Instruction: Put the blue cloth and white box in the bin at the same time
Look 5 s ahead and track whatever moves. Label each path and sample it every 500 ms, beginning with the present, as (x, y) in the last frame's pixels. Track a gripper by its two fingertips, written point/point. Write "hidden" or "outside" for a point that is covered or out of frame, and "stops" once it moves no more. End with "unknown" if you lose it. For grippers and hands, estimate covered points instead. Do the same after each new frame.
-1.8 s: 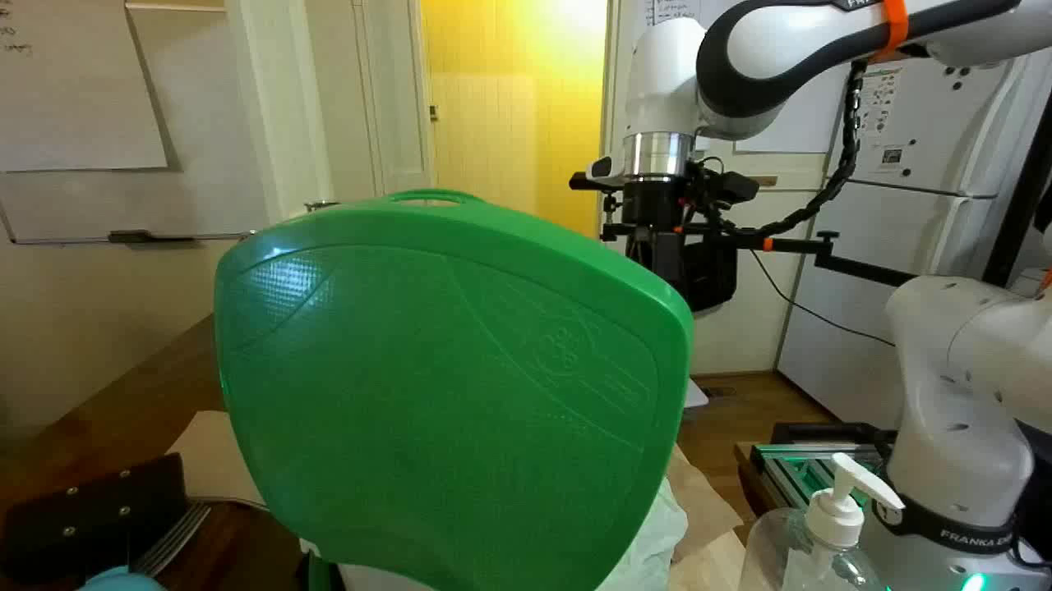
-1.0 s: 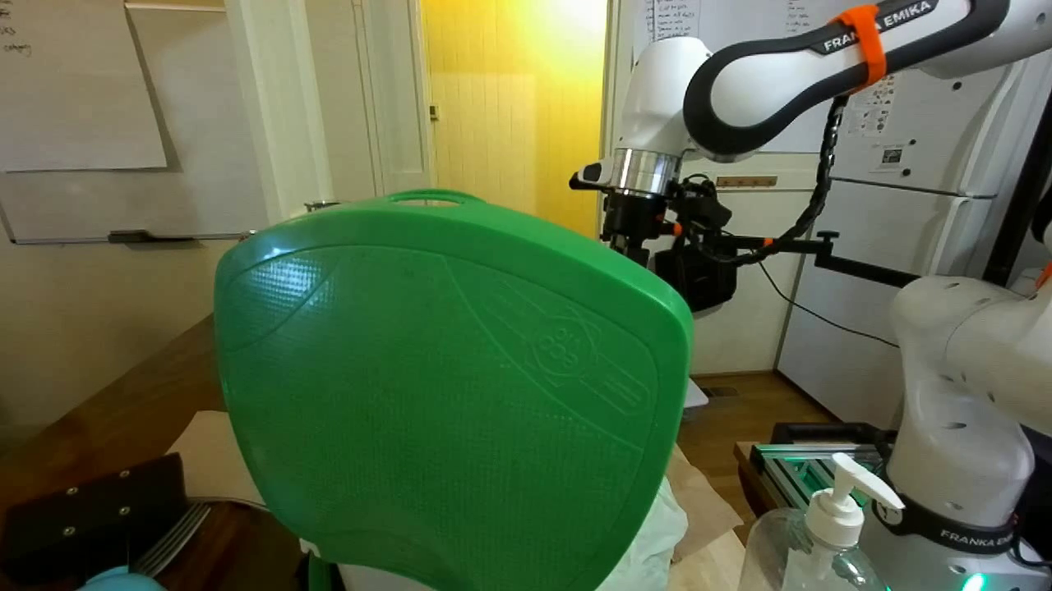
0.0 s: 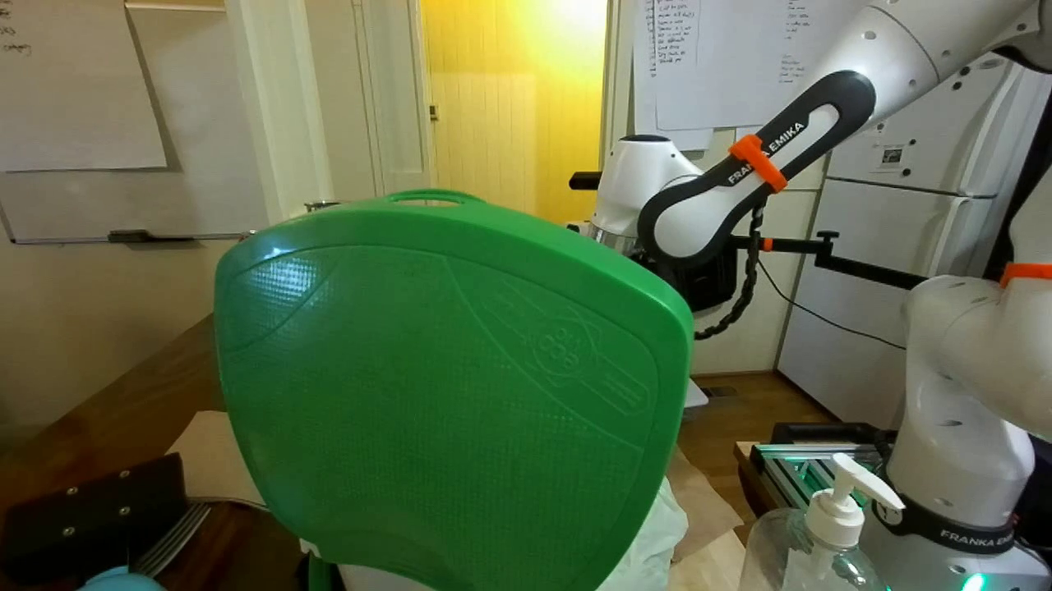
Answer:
gripper: (584, 331)/(583, 358) (585, 347)/(584, 359) (590, 333)/(590, 333) (598, 301)/(598, 302) (624, 321)/(625, 321) (654, 335)/(654, 335) (656, 358)/(657, 359) (645, 368)/(647, 370) (642, 364)/(651, 375) (631, 344)/(655, 368) (626, 337)/(651, 361)

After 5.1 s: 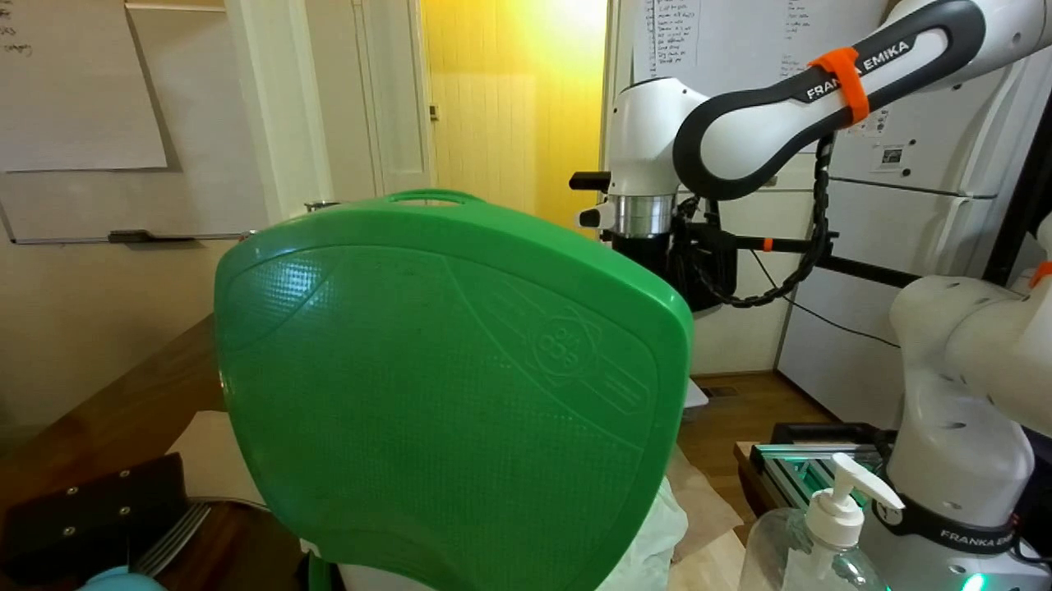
gripper: (624, 334)/(648, 358) (618, 334)/(642, 358) (612, 353)/(637, 378) (612, 363)/(637, 390) (610, 360)/(635, 387) (605, 355)/(630, 384) (606, 355)/(634, 384) (599, 354)/(627, 385) (602, 364)/(628, 396) (608, 378)/(626, 400) (608, 377)/(626, 400)

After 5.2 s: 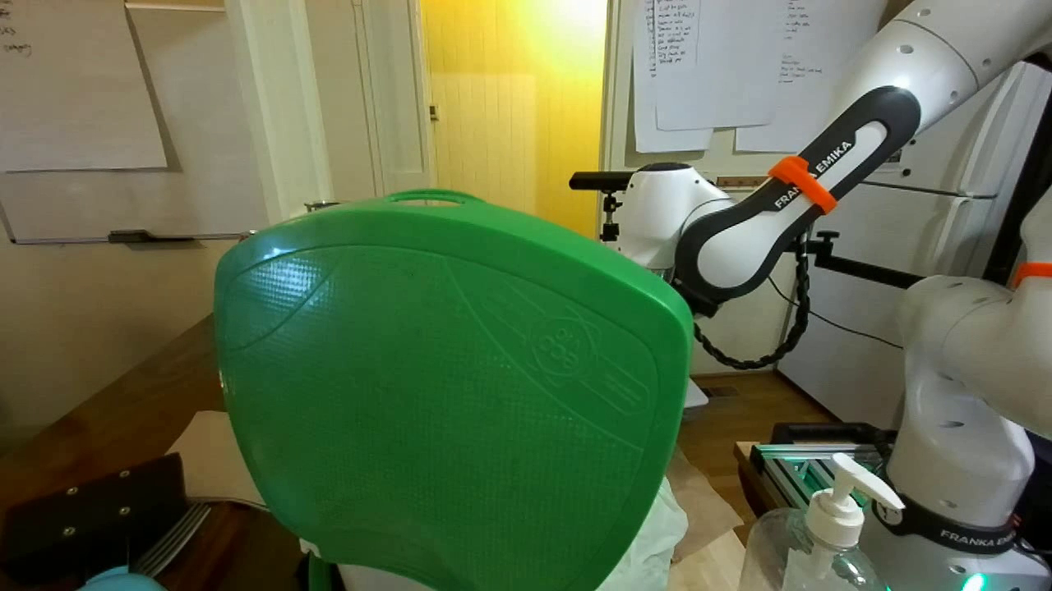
gripper: (608, 377)/(623, 398) (602, 371)/(616, 390) (589, 347)/(603, 366) (576, 318)/(593, 339) (561, 305)/(580, 325) (535, 294)/(559, 317) (512, 292)/(539, 316) (494, 282)/(524, 309) (480, 285)/(516, 313) (469, 295)/(513, 325) (469, 323)/(528, 354)

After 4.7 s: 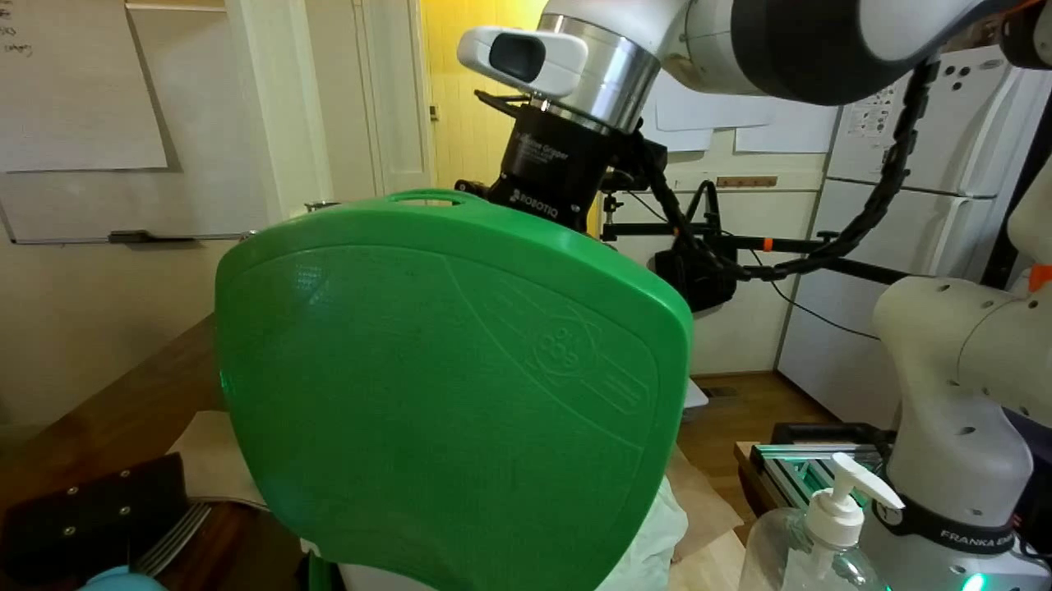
gripper: (467, 306)/(518, 338) (481, 341)/(541, 369) (502, 384)/(564, 403) (505, 408)/(570, 418) (504, 417)/(569, 421) (509, 420)/(570, 421) (513, 434)/(582, 432) (490, 434)/(591, 436) (460, 425)/(567, 445) (410, 410)/(502, 449) (381, 408)/(482, 458)

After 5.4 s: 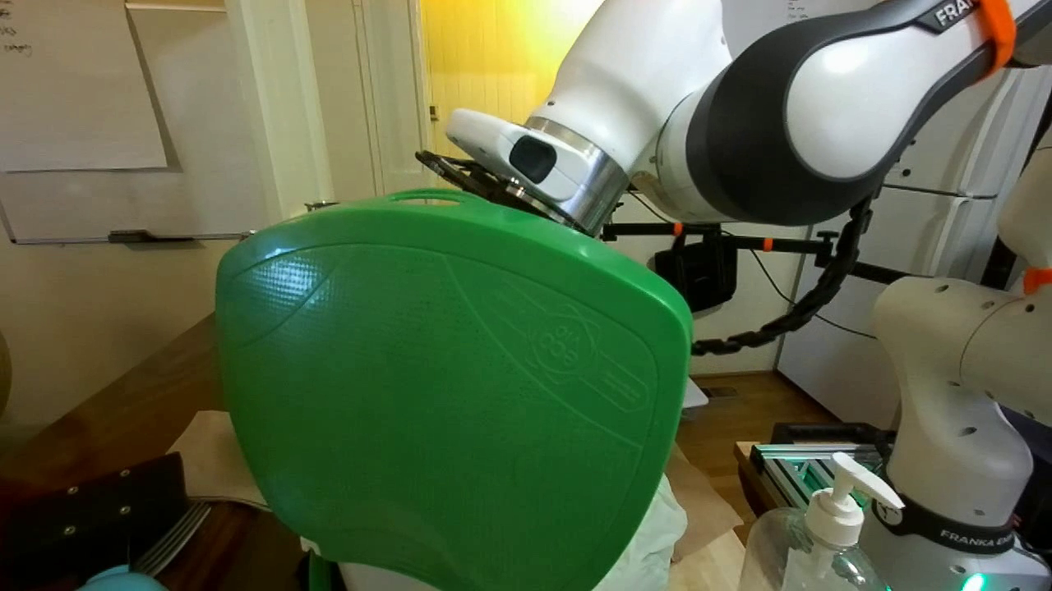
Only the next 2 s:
gripper: (381, 365)/(475, 421) (427, 290)/(505, 345) (501, 248)/(565, 288) (542, 246)/(580, 276) (601, 289)/(621, 314)

